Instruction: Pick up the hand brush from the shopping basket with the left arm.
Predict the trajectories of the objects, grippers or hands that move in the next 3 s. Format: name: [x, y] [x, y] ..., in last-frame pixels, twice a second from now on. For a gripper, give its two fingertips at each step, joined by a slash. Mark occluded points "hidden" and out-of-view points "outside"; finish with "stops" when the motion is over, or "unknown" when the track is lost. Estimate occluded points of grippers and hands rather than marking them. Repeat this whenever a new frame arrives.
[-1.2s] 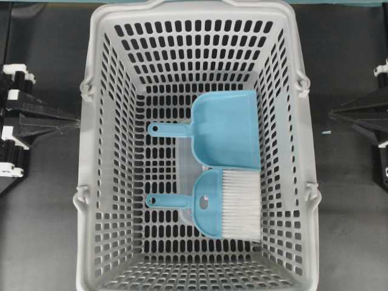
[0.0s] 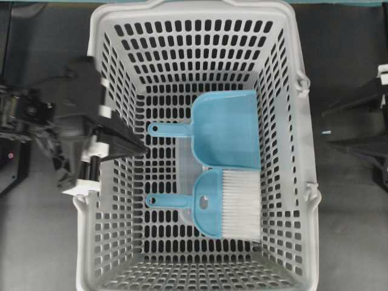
blue hand brush with white bristles: [213, 204] [213, 204] [213, 204] [213, 204] [214, 204] [214, 195] [213, 176]
left gripper: [147, 148]/[146, 152] [154, 160]/[153, 177] [161, 173]/[160, 202] [167, 182]/[166, 217] [168, 189]/[167, 212] [166, 185]/[165, 198] [165, 165]/[164, 178]
right gripper: [322, 113]/[327, 144] [323, 112]/[328, 145] [324, 112]/[329, 146] [325, 111]/[331, 148] [327, 111]/[332, 148] [329, 111]/[334, 148] [331, 110]/[336, 147]

